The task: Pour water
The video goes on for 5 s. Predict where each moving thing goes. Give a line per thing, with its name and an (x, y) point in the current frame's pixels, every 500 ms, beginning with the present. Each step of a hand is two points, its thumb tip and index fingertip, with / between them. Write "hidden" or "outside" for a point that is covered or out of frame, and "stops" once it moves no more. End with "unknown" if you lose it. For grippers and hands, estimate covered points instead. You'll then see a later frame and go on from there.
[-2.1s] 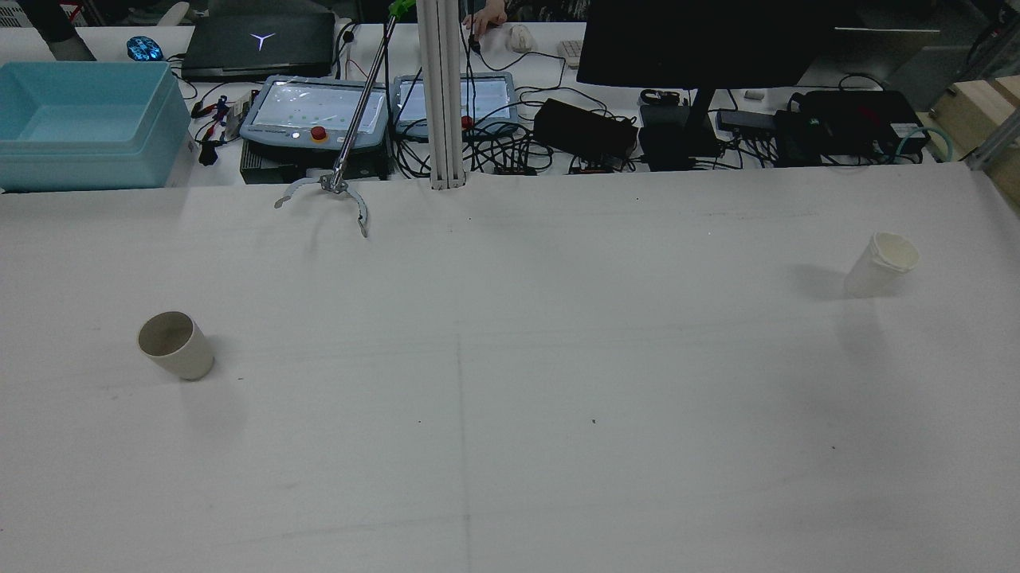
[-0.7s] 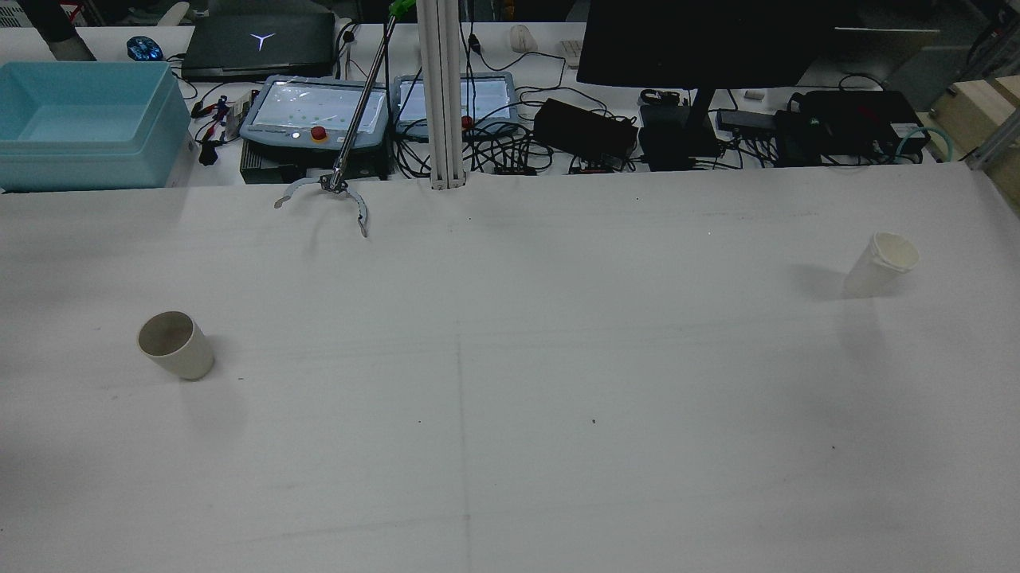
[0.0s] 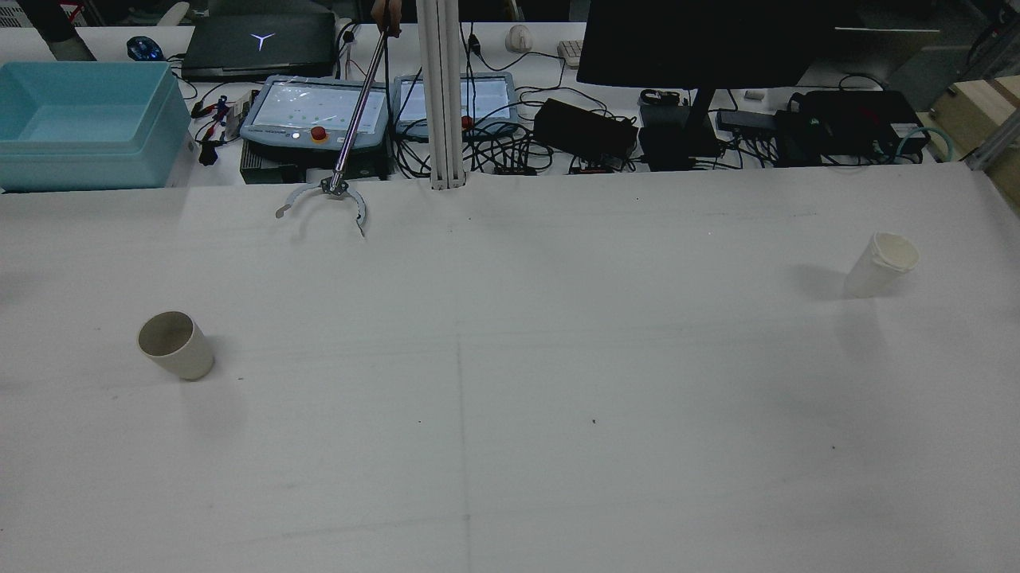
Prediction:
beige paper cup: (175, 345) (175, 345) (175, 345) (175, 345) (175, 345) (175, 345) (174, 345) (171, 344) (174, 335) (195, 318) (222, 305)
left robot hand: outside outside (0, 403)/(53, 280) (63, 415)/(105, 288) (138, 415)/(165, 287) (174, 402)/(195, 281) (191, 385)/(209, 275) (191, 378)/(209, 275) (196, 361)/(213, 269) (220, 341)/(235, 253) (246, 328)/(259, 241)
right robot hand: outside outside outside outside outside outside outside outside outside (1018, 293)/(1009, 223) (978, 288)/(959, 222)

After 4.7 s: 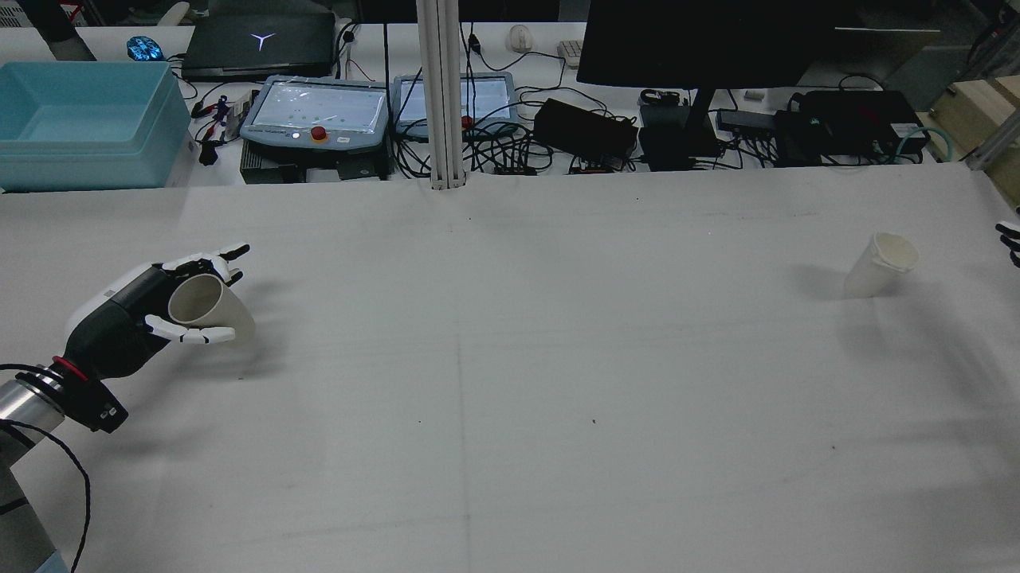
beige paper cup: (210, 310) (232, 299) (236, 298) (237, 302) (240, 305) (268, 310) (342, 314) (423, 307) (472, 296) (497, 285) (502, 284)
white paper cup: (881, 264) (881, 264) (881, 264) (879, 261) (882, 247) (899, 176) (883, 66) (717, 102) (613, 163) (573, 208) (599, 198)
left robot hand: (234, 333)/(249, 245) (256, 323)/(269, 237) (260, 322)/(273, 237) (261, 326)/(273, 240) (264, 329)/(276, 243) (291, 334)/(304, 248) (368, 340)/(379, 256) (449, 335)/(459, 255) (499, 323)/(507, 243) (525, 311)/(529, 230) (530, 310)/(533, 229)
right robot hand: (1018, 294)/(996, 226) (937, 282)/(925, 218) (907, 289)/(899, 218) (898, 284)/(877, 214) (895, 261)/(860, 200) (906, 180)/(859, 125) (887, 71)/(837, 14) (719, 105)/(669, 80) (608, 174)/(560, 152) (565, 229)/(517, 194) (589, 216)/(539, 171)

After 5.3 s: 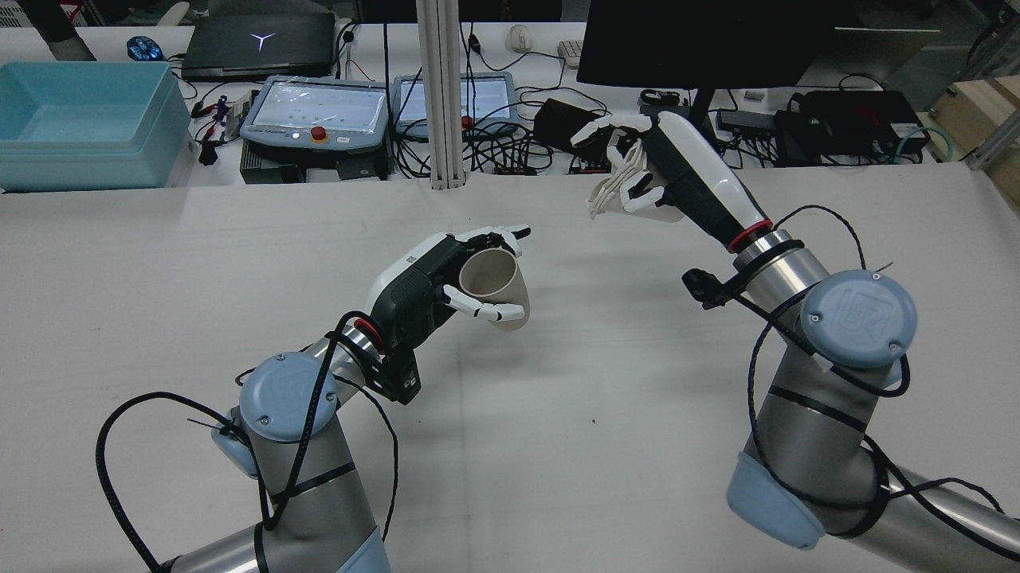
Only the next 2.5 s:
beige paper cup: (496, 286) (390, 280) (278, 261) (162, 263) (64, 289) (40, 298)
white paper cup: (636, 185) (839, 118) (961, 165) (961, 232) (927, 252) (972, 269)
reacher tool with green handle: hidden (481, 19) (493, 45) (502, 70) stops
left robot hand: (523, 312)/(531, 231) (415, 303)/(428, 228) (301, 284)/(319, 209) (185, 288)/(205, 210) (89, 316)/(109, 235) (65, 323)/(84, 242)
right robot hand: (625, 194)/(572, 142) (845, 119)/(800, 40) (974, 158)/(937, 81) (1004, 214)/(979, 151) (993, 214)/(986, 146) (993, 205)/(1001, 127)

